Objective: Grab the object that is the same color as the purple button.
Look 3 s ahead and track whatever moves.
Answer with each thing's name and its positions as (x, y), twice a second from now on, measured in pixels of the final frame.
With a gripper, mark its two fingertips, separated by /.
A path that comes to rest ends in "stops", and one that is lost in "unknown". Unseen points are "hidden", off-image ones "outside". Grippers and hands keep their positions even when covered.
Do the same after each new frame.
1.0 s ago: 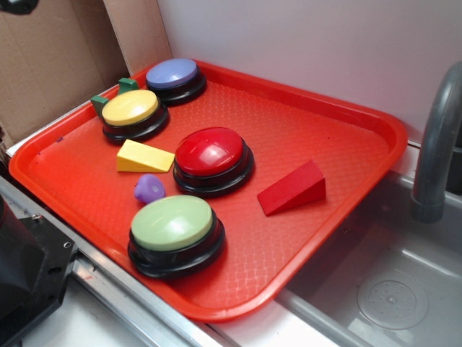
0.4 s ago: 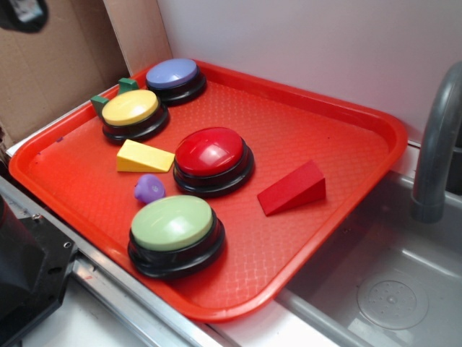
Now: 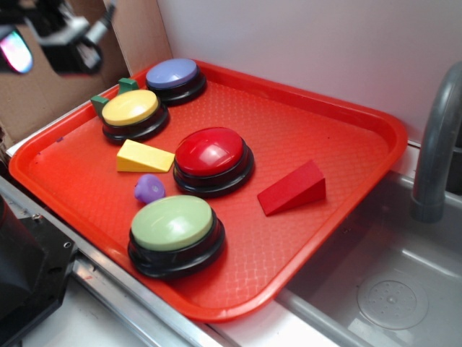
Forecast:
small purple toy: (149, 189) (149, 189) (149, 189) (149, 189) (146, 191) (125, 162) (97, 87)
robot's right gripper: (33, 77)/(89, 77) (84, 139)/(140, 137) (109, 170)/(161, 168) (121, 191)/(170, 190) (133, 196)/(167, 195) (124, 175)/(152, 173) (85, 87)/(118, 88)

